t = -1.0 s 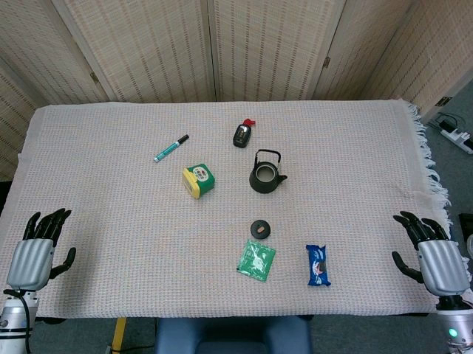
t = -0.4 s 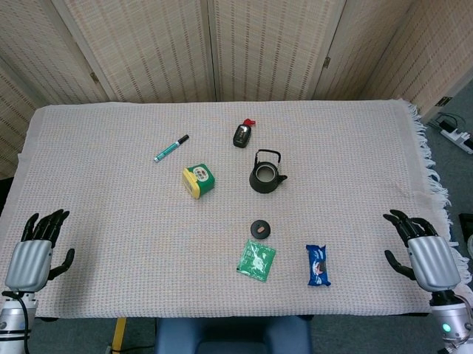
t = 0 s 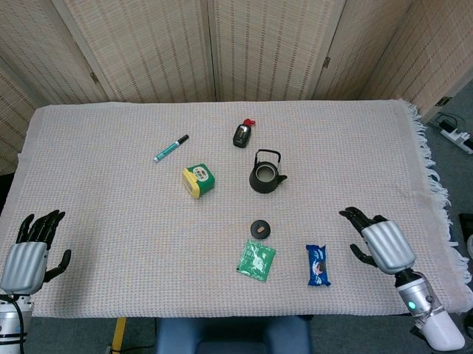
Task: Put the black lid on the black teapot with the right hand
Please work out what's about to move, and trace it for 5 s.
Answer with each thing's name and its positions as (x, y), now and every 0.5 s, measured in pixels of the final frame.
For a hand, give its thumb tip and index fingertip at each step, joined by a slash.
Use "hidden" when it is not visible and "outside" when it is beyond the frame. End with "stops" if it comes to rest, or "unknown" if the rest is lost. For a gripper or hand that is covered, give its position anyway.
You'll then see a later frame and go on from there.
black teapot lid: (260, 229) (260, 229) (260, 229) (260, 229) (260, 229) (260, 230) (265, 210) (272, 185) (270, 175) (266, 173) (265, 173)
right hand: (353, 245)/(340, 212) (300, 244)/(280, 210) (273, 248)/(251, 218) (266, 243)/(247, 218) (264, 239)/(249, 219) (263, 236)/(250, 220) (267, 216)/(257, 202) (274, 192)/(265, 178) (272, 182)/(264, 166) (269, 181)/(260, 162) (269, 187)/(257, 163)

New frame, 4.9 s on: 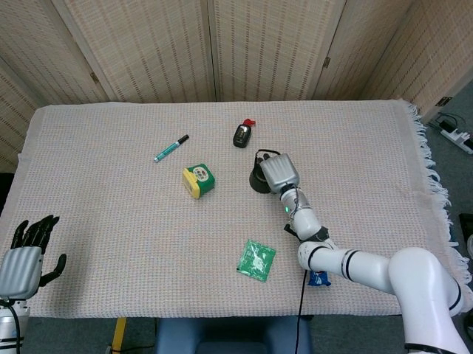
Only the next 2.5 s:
left hand: (64, 254)/(59, 217) (64, 254)/(60, 216) (59, 254)/(54, 217) (65, 252)/(61, 214) (70, 250)/(67, 213) (72, 251)/(69, 213)
right hand: (269, 184)/(258, 161) (268, 197)/(256, 173) (269, 198)/(257, 174) (332, 217)/(323, 187) (380, 239)/(376, 203) (397, 255)/(395, 215)

